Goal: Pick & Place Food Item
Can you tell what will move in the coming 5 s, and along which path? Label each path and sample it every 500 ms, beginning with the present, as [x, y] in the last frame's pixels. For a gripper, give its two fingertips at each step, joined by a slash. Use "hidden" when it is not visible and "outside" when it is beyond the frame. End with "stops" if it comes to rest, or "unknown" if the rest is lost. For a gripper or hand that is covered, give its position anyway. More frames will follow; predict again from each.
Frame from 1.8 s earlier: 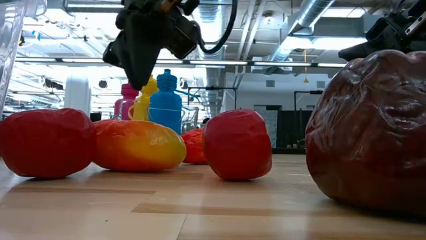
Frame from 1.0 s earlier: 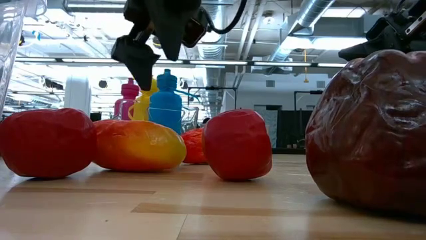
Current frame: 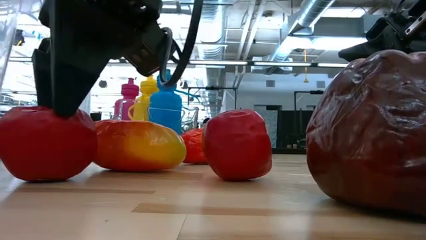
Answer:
red apple: [47, 144] [34, 144] [24, 144] [46, 123] [133, 51] hidden hidden hidden hidden hidden hidden
robot's left gripper: [50, 124]/[67, 113] [75, 130]/[99, 112] [10, 164]/[40, 152] [39, 159]/[87, 144] [143, 53]/[194, 2] outside outside outside outside outside outside

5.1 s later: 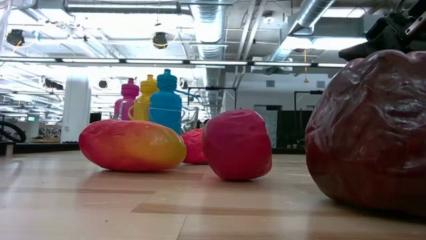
red apple: [237, 145] [237, 145] [237, 145] [237, 145] [237, 145] [237, 145] [237, 145] [237, 145] [221, 145] [228, 112] [238, 62]
robot's left gripper: outside outside outside outside outside [237, 21]/outside [263, 86]/[264, 49] [259, 129]/[260, 106] [244, 156]/[240, 140] [242, 151]/[244, 132] outside

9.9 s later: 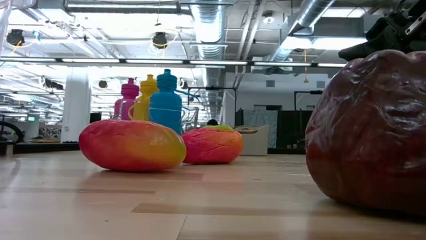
dark red apple: [382, 133] [382, 133] [382, 133] [379, 132] [381, 134] [381, 135] [380, 103] [350, 1] hidden hidden hidden
robot's left gripper: outside outside [387, 33]/outside [378, 84]/outside [372, 92]/outside [371, 96]/outside [366, 90]/[410, 57] outside outside outside outside

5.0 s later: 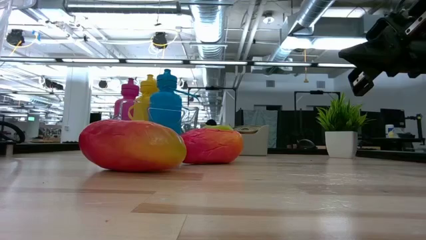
robot's left gripper: outside outside outside outside outside outside outside outside [231, 45]/[248, 19] [245, 84]/[259, 81] [228, 102]/[238, 101]

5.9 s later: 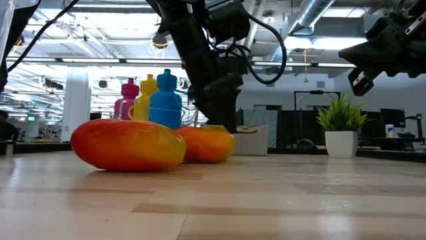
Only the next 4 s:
green apple: [214, 142] [216, 142] [208, 141] [200, 140] [202, 140] [203, 140] [203, 140] [209, 135] [268, 21]
red-yellow mango: [128, 145] [129, 145] [109, 145] [89, 145] stops
red-orange mango: [200, 144] [196, 145] [163, 144] [131, 143] stops
robot's left gripper: [221, 129]/[233, 133] [223, 131]/[234, 134] [234, 132]/[245, 130] [234, 96]/[240, 68] [256, 64]/[254, 47] [244, 99]/[241, 90] [207, 144]/[201, 146] [210, 141]/[212, 139] [260, 55]/outside

